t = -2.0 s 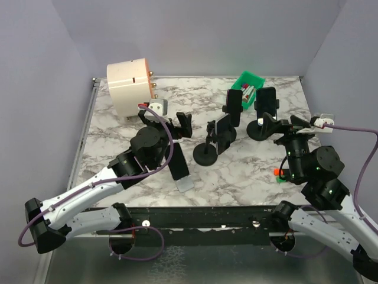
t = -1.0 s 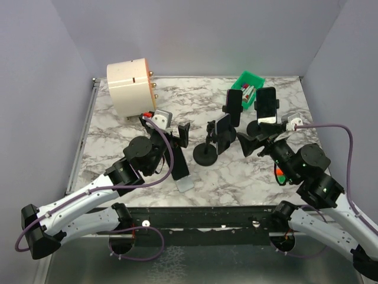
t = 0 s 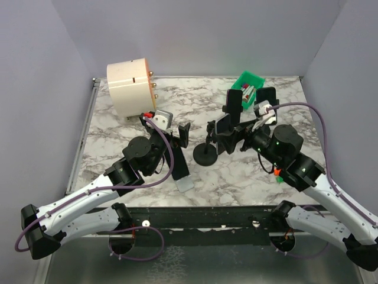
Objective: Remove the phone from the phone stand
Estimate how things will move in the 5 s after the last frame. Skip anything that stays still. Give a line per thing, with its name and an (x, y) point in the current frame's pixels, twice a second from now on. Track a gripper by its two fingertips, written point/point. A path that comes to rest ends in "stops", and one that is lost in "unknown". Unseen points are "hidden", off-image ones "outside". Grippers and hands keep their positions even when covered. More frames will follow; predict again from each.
black phone with silver edge: (223, 134) (223, 134) (223, 134) (223, 134) (223, 134) (223, 134) (223, 134) (223, 134) (225, 134) (230, 133) (233, 133)
black round-base phone stand: (209, 145) (209, 145) (209, 145) (209, 145) (209, 145) (209, 145) (209, 145) (209, 145) (210, 145) (216, 146) (222, 155)
robot's left gripper: (165, 114)/(189, 123) (165, 114)/(189, 123) (165, 114)/(189, 123) (166, 114)/(190, 124) (166, 115)/(190, 124) (166, 115)/(191, 124) (167, 115)/(191, 125) (167, 115)/(191, 125) (170, 115)/(194, 127) (184, 120)/(204, 136) (184, 121)/(204, 138)
robot's right gripper: (218, 134)/(236, 124) (215, 129)/(232, 119) (216, 127)/(232, 117) (212, 128)/(228, 119) (211, 128)/(226, 119) (210, 128)/(225, 118) (209, 127)/(224, 117) (211, 128)/(223, 121) (214, 130)/(227, 122) (218, 131)/(233, 124) (220, 130)/(235, 124)

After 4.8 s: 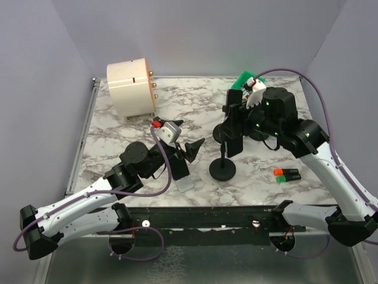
black phone with silver edge: (234, 131) (231, 137) (226, 137) stops
black round-base phone stand: (224, 154) (220, 156) stops
robot's left gripper: (184, 121)/(204, 138) (187, 122)/(206, 140) (198, 131)/(215, 149) (207, 138)/(221, 151) (215, 137)/(223, 143) (219, 140)/(222, 143) (219, 141)/(223, 145) (220, 143)/(223, 146) (218, 138)/(222, 141) stops
robot's right gripper: (220, 127)/(235, 120) (218, 133)/(233, 127) (214, 129)/(231, 126) (214, 130)/(231, 127) (215, 132)/(231, 128) (216, 133)/(232, 129) (215, 135)/(234, 131) (216, 134)/(236, 130) (218, 131)/(239, 128) (213, 130)/(234, 127) (215, 130)/(232, 127)

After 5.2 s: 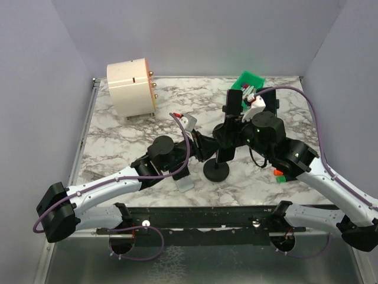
black phone with silver edge: (227, 139) (228, 140) (228, 141) (229, 142) (229, 142) (229, 142) (229, 142) (229, 143) (228, 145) (225, 148) (225, 154)
robot's left gripper: (218, 139)/(221, 142) (213, 140)/(221, 147) (220, 147)/(223, 149) (220, 147)/(223, 150) (220, 146)/(223, 148) (220, 145)/(223, 147) (220, 145)/(223, 147) (219, 142)/(225, 148) (221, 144)/(223, 146) (216, 146)/(217, 148) (216, 146)/(216, 148)
robot's right gripper: (215, 131)/(232, 128) (215, 132)/(232, 128) (215, 133)/(232, 129) (217, 134)/(237, 129) (217, 135)/(238, 129) (217, 135)/(236, 130) (217, 136)/(234, 130) (218, 137)/(234, 131) (218, 138)/(234, 132) (216, 140)/(231, 134) (218, 145)/(232, 138)

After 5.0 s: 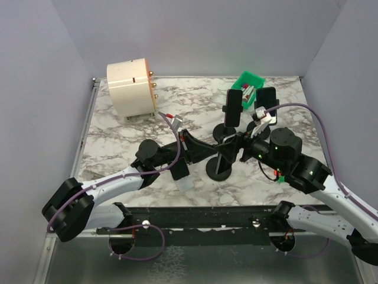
black phone with silver edge: (225, 154) (224, 151) (229, 136) (221, 128) (220, 129) (220, 126) (219, 125) (215, 122) (186, 98) (194, 100) (203, 105)
robot's left gripper: (216, 146)/(216, 148) (216, 142)/(219, 149) (198, 124)/(208, 141) (207, 121)/(217, 139) (215, 125)/(219, 134) (219, 128)/(219, 128) (218, 126)/(218, 127) (213, 123)/(213, 124) (186, 99)/(186, 99) (193, 100)/(193, 100) (202, 104)/(202, 104)
robot's right gripper: (218, 145)/(232, 138) (217, 142)/(231, 136) (218, 127)/(232, 120) (209, 120)/(224, 114) (207, 120)/(222, 114) (210, 118)/(224, 112) (211, 119)/(225, 112) (212, 120)/(228, 111) (234, 124)/(251, 114) (238, 131)/(256, 122) (245, 133)/(263, 123)

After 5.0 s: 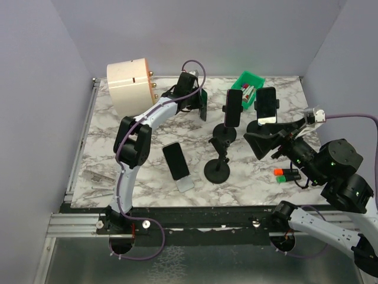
black phone with silver edge: (203, 105) (203, 109) (205, 113) stops
robot's left gripper: (202, 104)/(202, 104) (202, 110)/(202, 109) (198, 110)/(203, 109) (193, 109)/(200, 108) (156, 82)/(178, 81) (146, 112)/(167, 116) (157, 115)/(177, 123) (160, 116)/(180, 125) (158, 115)/(178, 125) stops
robot's right gripper: (245, 133)/(263, 123) (244, 135)/(262, 125) (244, 136)/(263, 127) (245, 136)/(265, 128) (252, 130)/(274, 124) (238, 144)/(258, 133) (220, 152)/(237, 139) (213, 139)/(229, 128) (209, 142)/(221, 133) (210, 144)/(215, 140) (223, 145)/(224, 145)

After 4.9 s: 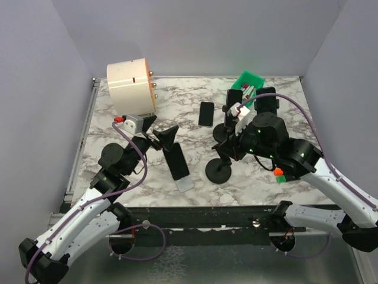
black round-base phone stand: (220, 163) (216, 147) (211, 131) (197, 140) (194, 139) (194, 127) (191, 98) (188, 96) (185, 94) (185, 99) (184, 100)
robot's left gripper: (156, 115)/(177, 125) (156, 115)/(177, 125) (159, 114)/(178, 135) (193, 110)/(204, 136) (206, 114)/(211, 126) (206, 111)/(206, 112) (193, 78)/(194, 79) (185, 79)/(186, 80) (183, 79)/(183, 79) (184, 85)/(184, 85) (178, 80)/(191, 85)
robot's right gripper: (219, 146)/(220, 146) (228, 127)/(228, 126) (215, 113)/(215, 113) (206, 116)/(207, 116) (205, 117)/(206, 116) (210, 123)/(220, 102) (232, 133)/(244, 112) (234, 143)/(248, 123) (246, 142)/(263, 122) stops

